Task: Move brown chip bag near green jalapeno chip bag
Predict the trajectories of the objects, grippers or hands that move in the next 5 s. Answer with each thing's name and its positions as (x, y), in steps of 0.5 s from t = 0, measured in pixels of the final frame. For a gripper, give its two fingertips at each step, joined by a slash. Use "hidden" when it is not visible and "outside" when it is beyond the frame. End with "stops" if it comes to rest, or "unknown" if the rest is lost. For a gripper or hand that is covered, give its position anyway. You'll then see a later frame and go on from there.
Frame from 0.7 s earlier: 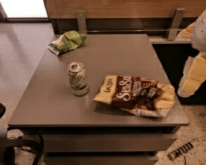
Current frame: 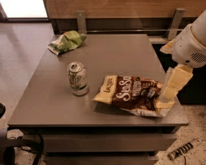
brown chip bag: (137, 96) (137, 96) (135, 96) (132, 96) (132, 94) (131, 92) (132, 92) (132, 92) (141, 86) (151, 77) (154, 70)
robot gripper: (164, 100)/(161, 50) (144, 110)/(143, 64) (133, 116)/(131, 74) (128, 117)/(126, 81) (126, 111)/(126, 86) (125, 107)/(127, 89) (126, 107)/(127, 88) (126, 107)/(127, 88) (134, 99)/(136, 81) (143, 88)/(145, 71) (145, 81)/(147, 65)

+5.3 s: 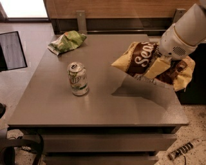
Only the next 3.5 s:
brown chip bag: (156, 65) (149, 37) (132, 19) (121, 20) (111, 27) (111, 28) (109, 39) (108, 50)
robot gripper: (146, 77)/(149, 60) (140, 50)/(142, 35) (126, 34)/(128, 19) (116, 34)/(118, 20) (106, 38)/(109, 25) (105, 39)/(108, 26) (105, 43)/(110, 17) (104, 48)/(112, 9)

